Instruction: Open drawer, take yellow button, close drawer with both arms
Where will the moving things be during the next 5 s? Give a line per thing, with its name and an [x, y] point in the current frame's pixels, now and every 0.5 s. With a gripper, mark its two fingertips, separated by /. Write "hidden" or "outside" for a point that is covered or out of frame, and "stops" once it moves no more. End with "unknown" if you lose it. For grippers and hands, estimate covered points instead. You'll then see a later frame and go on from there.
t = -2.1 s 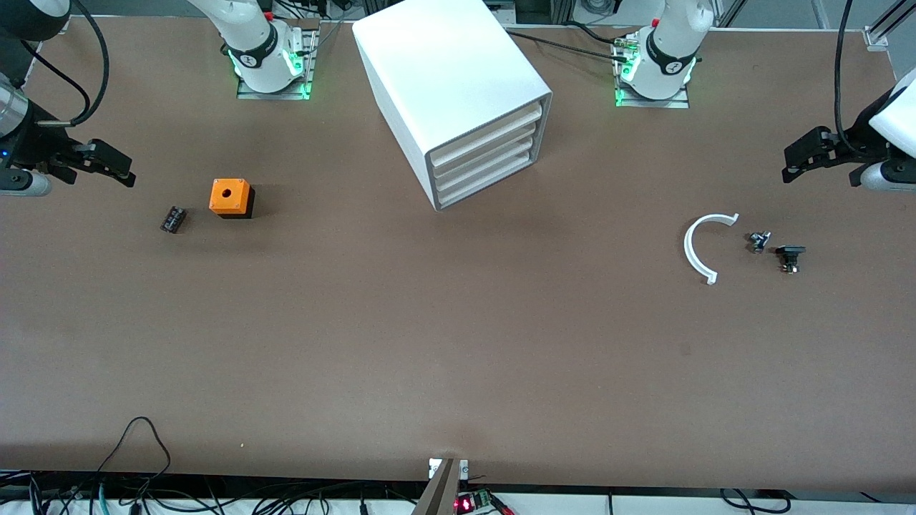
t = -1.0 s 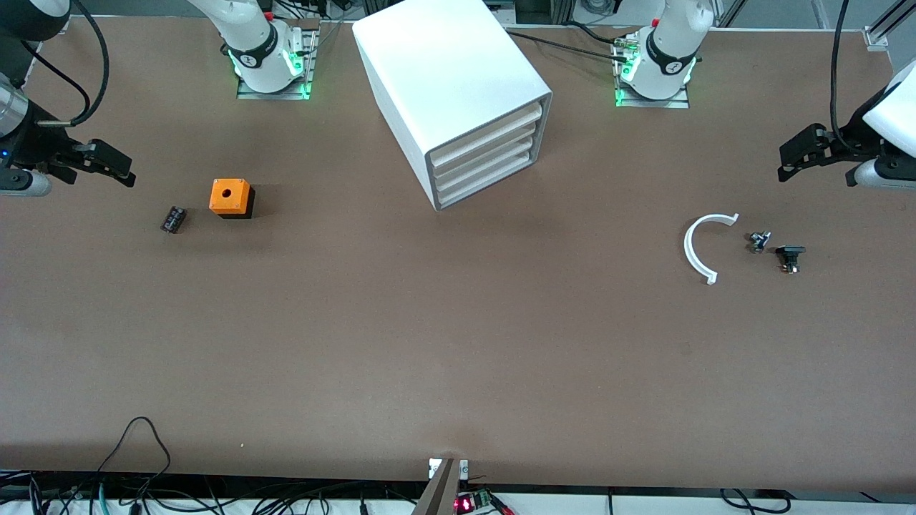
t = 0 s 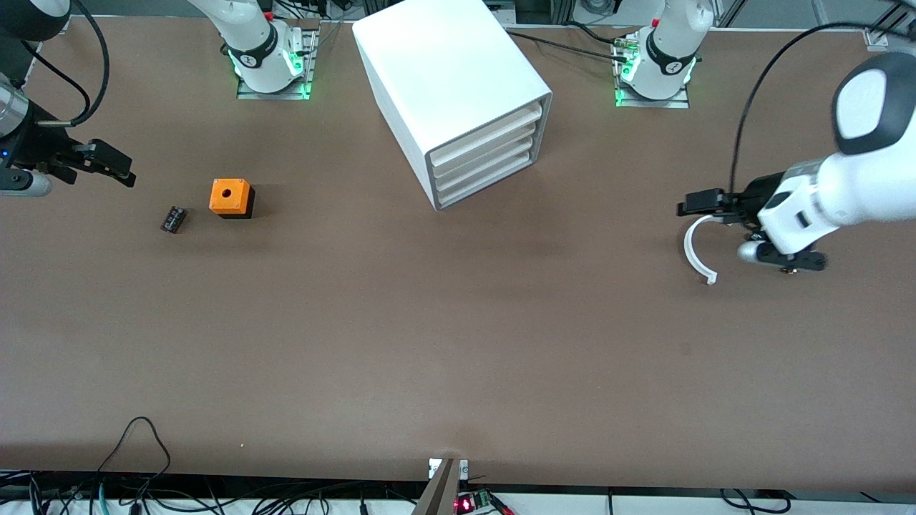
white drawer: [468, 97] [468, 97] [468, 97] [468, 97] [479, 116] [491, 138] [504, 160] [508, 168] stops
robot's left gripper: [681, 210]/[722, 218] [602, 188]/[631, 197] [540, 154]/[562, 163] [502, 130]/[522, 138] [496, 122]/[509, 127] [505, 134]/[511, 137] [538, 186]/[542, 187] [546, 209]/[559, 213] [585, 237]/[613, 248] [657, 235]/[690, 248] [742, 200]/[794, 205]
robot's right gripper: [76, 179]/[130, 182] [76, 179]/[130, 182] [76, 179]/[130, 182] [76, 179]/[130, 182] [77, 179]/[131, 182] [77, 179]/[131, 182] [86, 179]/[139, 181] [184, 192]/[235, 182] [293, 207]/[341, 185] [405, 199]/[442, 165] [486, 199]/[507, 160]

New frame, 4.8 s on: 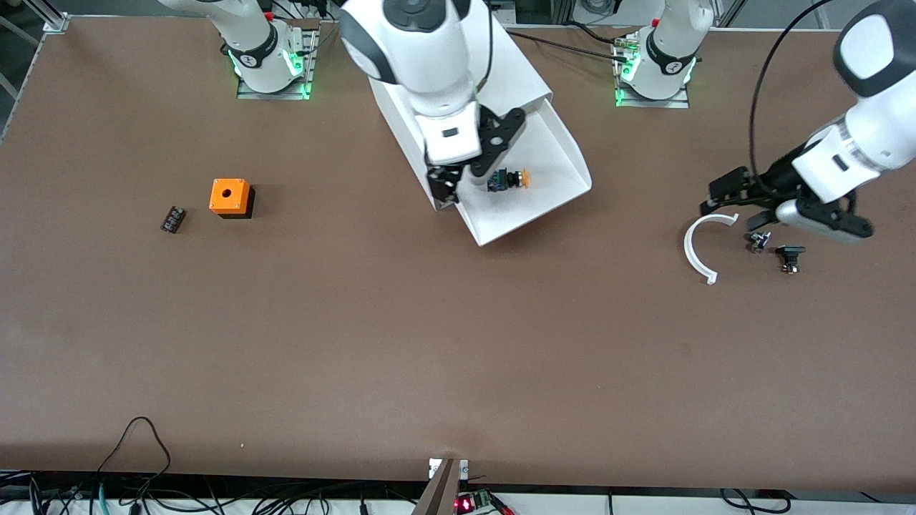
yellow push button with dark body: [507, 179] [507, 179] [507, 179] [510, 179] [510, 179] [510, 180] [516, 179] [483, 209] [373, 258] [261, 274] [242, 271]
robot's left gripper: [703, 212]/[747, 226] [761, 193]/[816, 193] [771, 194]/[829, 192] [772, 194]/[829, 192] [772, 194]/[830, 192] [772, 194]/[830, 192] [772, 194]/[830, 192] [768, 200]/[826, 198] [663, 231]/[713, 224] [567, 252]/[607, 237] [535, 240]/[572, 223]
robot's right gripper: [454, 201]/[483, 164] [494, 210]/[507, 170] [492, 208]/[499, 168] [496, 196]/[501, 157] [494, 202]/[499, 163] [498, 195]/[500, 173] [504, 192]/[505, 175] [483, 208]/[493, 190] [358, 265]/[379, 258] [264, 259]/[284, 259] [237, 259]/[255, 259]

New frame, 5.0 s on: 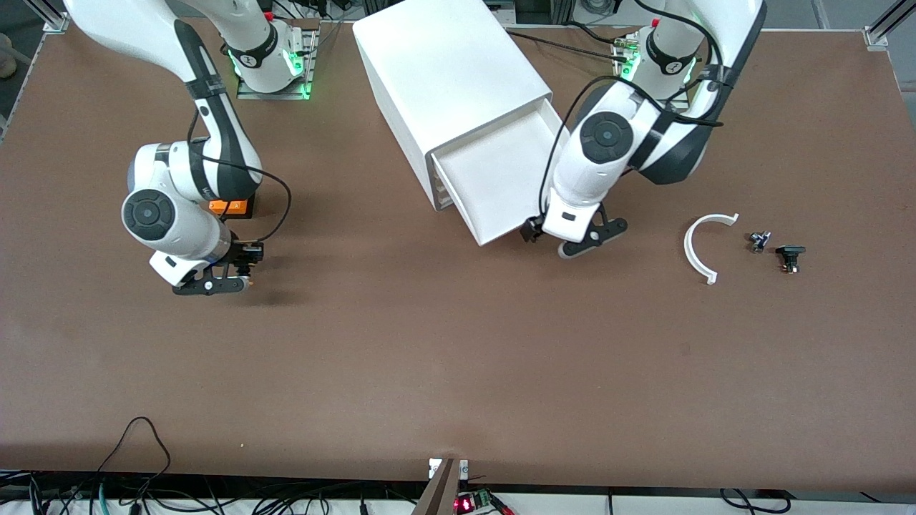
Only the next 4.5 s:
white drawer: [510, 170] [471, 104] stops
robot's left gripper: [532, 237]/[569, 221] [494, 187]/[533, 178] [484, 165]/[523, 157] [478, 153]/[517, 145] [489, 166]/[528, 156] [585, 238]/[619, 217] [703, 210]/[748, 193] [748, 181]/[801, 164] stops
robot's right gripper: [234, 260]/[252, 259] [219, 263]/[236, 260] [220, 258]/[239, 255] [196, 258]/[236, 254] [178, 244]/[224, 247] [122, 213]/[177, 219] [63, 216]/[120, 224] [61, 214]/[119, 217] [72, 192]/[128, 196] [70, 185]/[126, 190]

